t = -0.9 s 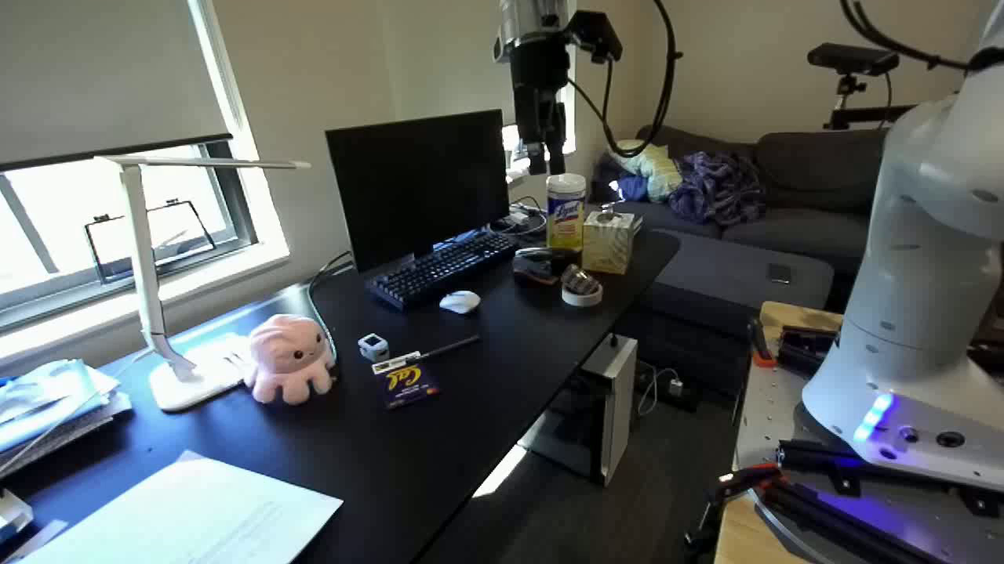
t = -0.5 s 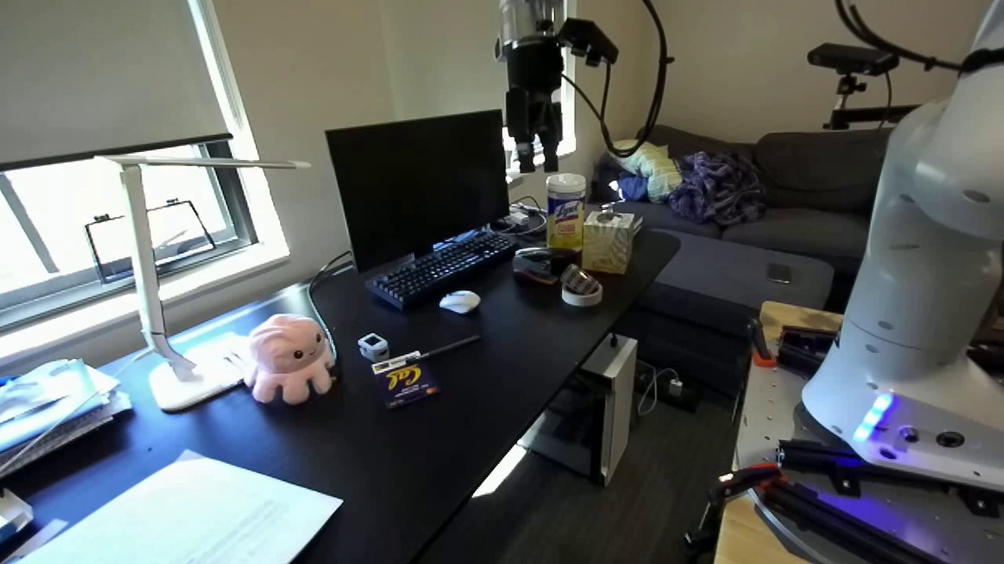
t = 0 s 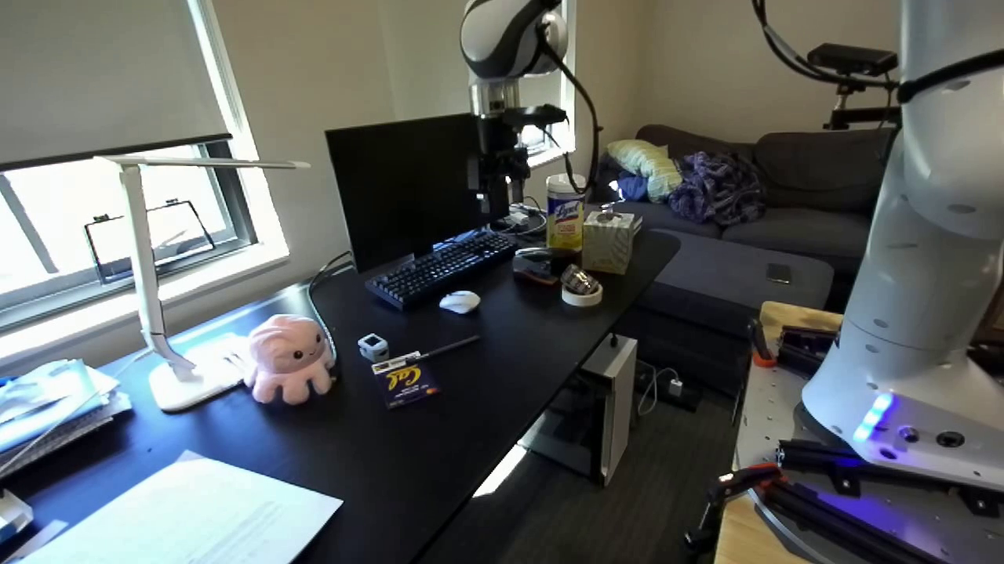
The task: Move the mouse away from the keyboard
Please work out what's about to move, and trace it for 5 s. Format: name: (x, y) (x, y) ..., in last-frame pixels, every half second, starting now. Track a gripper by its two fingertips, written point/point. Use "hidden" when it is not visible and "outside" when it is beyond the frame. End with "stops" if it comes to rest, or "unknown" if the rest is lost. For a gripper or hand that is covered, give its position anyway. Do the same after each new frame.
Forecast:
white computer mouse: (460, 302) (460, 302) (460, 302) (460, 302) (460, 302) (460, 302) (461, 299) (461, 298) (437, 270) (413, 252) (397, 256)
gripper: (518, 203)/(489, 213) (499, 226)/(471, 239) (486, 236)/(459, 249) (474, 261)/(450, 274) (466, 279)/(445, 292) (466, 289)/(445, 304) (468, 289)/(453, 303) (466, 288)/(453, 301) (431, 262)/(422, 275) (421, 244)/(415, 258) (399, 249)/(394, 265)

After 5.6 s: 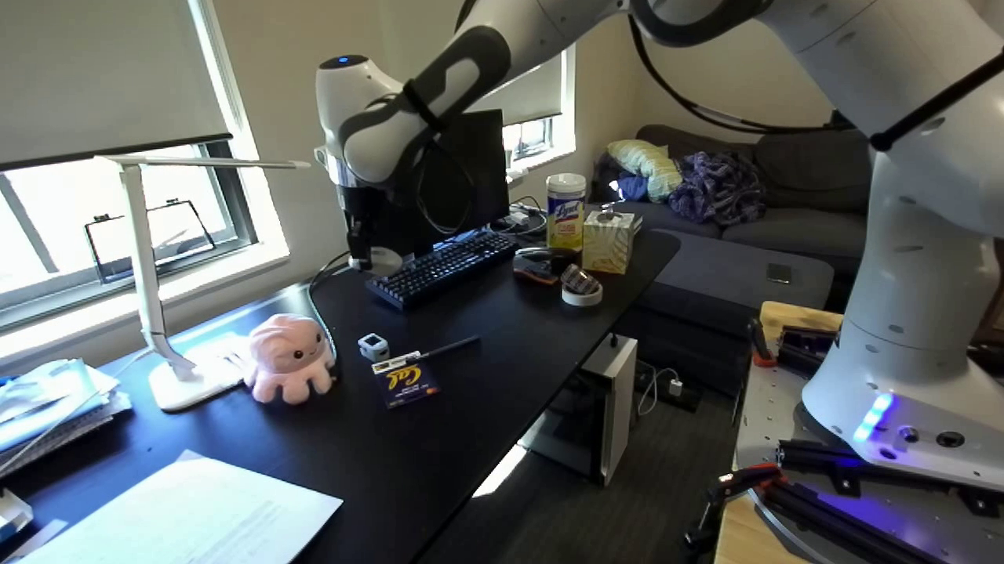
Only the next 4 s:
white computer mouse: (376, 262) (372, 274) (329, 323) (321, 358) (342, 418) (333, 437) stops
gripper: (374, 248)/(367, 267) (371, 260)/(366, 279) (319, 309)/(323, 333) (309, 340)/(317, 366) (325, 407)/(345, 428) (318, 435)/(347, 448) (294, 434)/(335, 452) (272, 360)/(306, 393) (345, 283)/(359, 320)

